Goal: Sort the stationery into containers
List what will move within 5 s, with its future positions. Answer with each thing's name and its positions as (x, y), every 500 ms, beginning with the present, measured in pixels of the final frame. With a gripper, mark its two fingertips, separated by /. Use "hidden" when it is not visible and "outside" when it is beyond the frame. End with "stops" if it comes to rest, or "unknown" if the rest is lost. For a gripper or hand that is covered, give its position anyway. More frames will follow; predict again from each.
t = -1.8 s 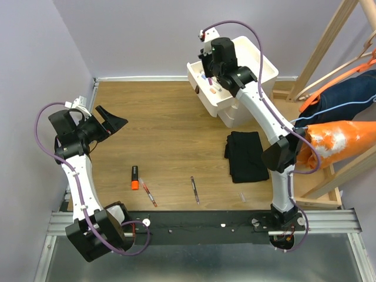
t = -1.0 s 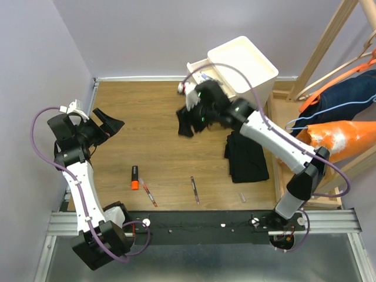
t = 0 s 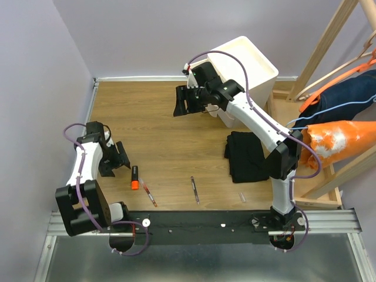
orange and black highlighter: (135, 177) (135, 177) (135, 177) (137, 174) (143, 170) (143, 170) (143, 170) (142, 168) (158, 127) (195, 78) (207, 89)
red pen: (148, 192) (148, 192) (148, 192) (152, 193) (157, 195) stops
robot's left gripper: (115, 174)/(130, 167) (121, 181)/(135, 175) (130, 175)/(139, 172) (136, 166)/(136, 166) (136, 119)/(138, 118) (138, 151)/(147, 156) (143, 159)/(151, 165) (145, 166)/(147, 167) (161, 120)/(164, 123) (198, 68)/(200, 70) (208, 62)/(214, 66)
robot's right gripper: (174, 115)/(185, 113) (173, 115)/(184, 113) (175, 113)/(186, 111) (182, 109)/(193, 107) (200, 93)/(214, 90) (199, 101)/(213, 95) (198, 103)/(212, 97) (197, 103)/(210, 97) (201, 100)/(216, 93) (222, 82)/(241, 76) (241, 79)/(260, 75)

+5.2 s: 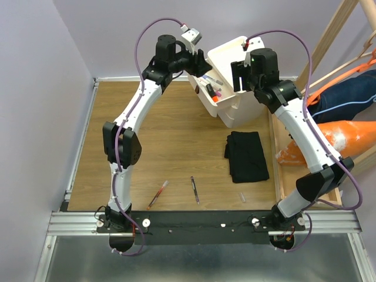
red pen: (157, 195) (157, 195) (157, 195) (157, 195) (157, 195) (159, 190) (176, 150) (193, 110) (204, 83) stops
robot's left gripper: (203, 61)/(211, 67) (164, 125)/(173, 131) (156, 162)/(164, 168) (158, 179)/(164, 186) (159, 182)/(165, 188) (164, 189)/(164, 190) (173, 170)/(173, 170) (196, 96)/(196, 96) (213, 61)/(213, 61) (212, 59)/(214, 61) (194, 53)/(206, 59)
robot's right gripper: (237, 80)/(256, 76) (231, 83)/(249, 78) (226, 88)/(244, 82) (226, 91)/(243, 85) (226, 91)/(243, 85) (226, 92)/(243, 85) (227, 92)/(243, 86) (230, 89)/(247, 83) (233, 90)/(250, 83) stops

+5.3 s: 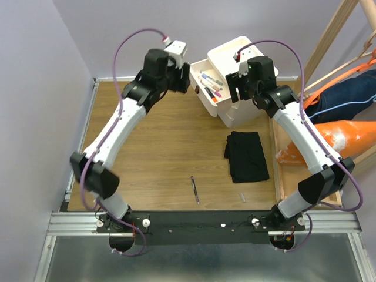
dark purple pen: (195, 190) (195, 190) (195, 190) (195, 190) (195, 190) hidden hidden (192, 112) (185, 85) (184, 77) (182, 76)
robot's left gripper: (177, 78)/(190, 82) (173, 164)/(181, 165) (188, 165)/(191, 173) (192, 173)/(185, 180) (196, 184)/(191, 186) (195, 186)/(193, 188) (193, 188)/(193, 188) (193, 130)/(193, 130) (182, 88)/(182, 88) (182, 82)/(182, 82) (182, 82)/(182, 82)
robot's right gripper: (232, 92)/(250, 84) (233, 109)/(249, 103) (240, 116)/(256, 109) (242, 120)/(259, 111) (244, 122)/(261, 113) (245, 123)/(262, 114) (246, 121)/(263, 112) (220, 86)/(235, 77) (198, 88)/(205, 82) (188, 80)/(193, 76) (177, 76)/(177, 75)

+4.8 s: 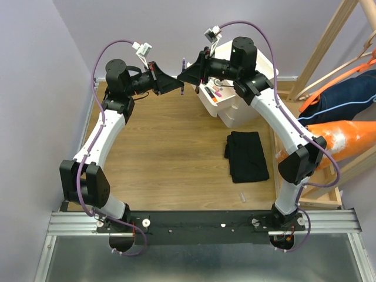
dark purple pen: (183, 76) (180, 75) (179, 79) (175, 105) (168, 127) (164, 133) (163, 134) (164, 125) (161, 124) (159, 122) (154, 125)
clear pen cap: (242, 197) (242, 197) (242, 197) (242, 197) (242, 197) (242, 197) (242, 197) (242, 197) (243, 197) (243, 197) (230, 193)
robot's left gripper: (183, 82)/(183, 82) (182, 80)/(183, 81) (183, 80)/(183, 81) (178, 109)/(178, 109) (168, 139)/(168, 139) (165, 139)/(165, 139) (164, 139)/(164, 139) (164, 130)/(164, 131) (162, 129)/(162, 130) (159, 127)/(159, 127) (156, 130)/(156, 130)
robot's right gripper: (178, 77)/(181, 74) (175, 75)/(175, 75) (173, 74)/(178, 72) (209, 115)/(216, 104) (230, 167)/(233, 159) (223, 163)/(231, 157) (228, 169)/(238, 166) (240, 187)/(249, 186) (241, 197)/(248, 196) (241, 198)/(246, 197) (231, 194)/(231, 194)

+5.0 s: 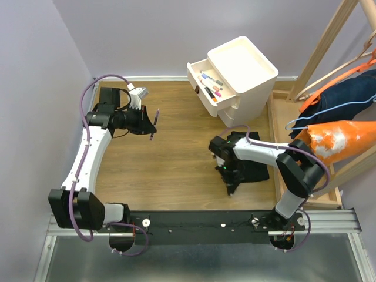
dark purple pen: (154, 125) (146, 130) (149, 129) (151, 128) (153, 128) (153, 128) (155, 129) (158, 134) (173, 154) (182, 163) (164, 145)
clear pen cap: (230, 193) hidden hidden (203, 166) (203, 166) (203, 166) (202, 166) (203, 165) (202, 154) (182, 122) hidden
robot's left gripper: (156, 130)/(156, 130) (147, 136)/(148, 136) (145, 136)/(145, 136) (152, 135)/(152, 135) (154, 133)/(154, 133) (154, 133)/(154, 133) (156, 134)/(157, 134) (158, 139)/(158, 139) (177, 167)/(177, 167) (182, 169)/(182, 169) (166, 152)/(166, 152)
robot's right gripper: (231, 193)/(231, 193) (191, 177)/(191, 177) (205, 168)/(204, 163) (210, 158)/(211, 149) (211, 168)/(209, 158) (206, 166)/(205, 160) (205, 167)/(203, 162) (201, 166)/(201, 166) (203, 143)/(203, 143) (199, 145)/(199, 145) (197, 145)/(194, 132)

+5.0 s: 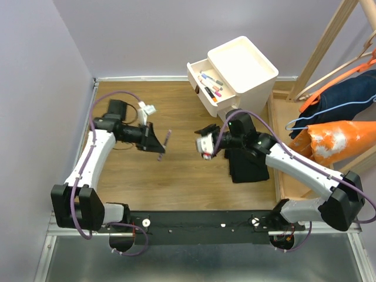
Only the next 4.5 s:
dark purple pen: (164, 145) (113, 109) (99, 98) (126, 99) (151, 99) (154, 98) (156, 98) hidden hidden hidden
robot's left gripper: (166, 152)/(166, 152) (107, 115)/(107, 115) (91, 103)/(91, 103) (141, 112)/(141, 112) (153, 103)/(153, 103) (160, 104)/(160, 104) (152, 103)/(157, 106) (140, 118)/(150, 122) stops
robot's right gripper: (197, 145)/(194, 132) (182, 114)/(191, 101) (187, 82)/(203, 75) (176, 84)/(181, 80) (161, 96)/(161, 90) (152, 96)/(152, 92) (152, 87)/(152, 87) (194, 78)/(194, 78) (205, 82)/(205, 82) (199, 86)/(204, 82)

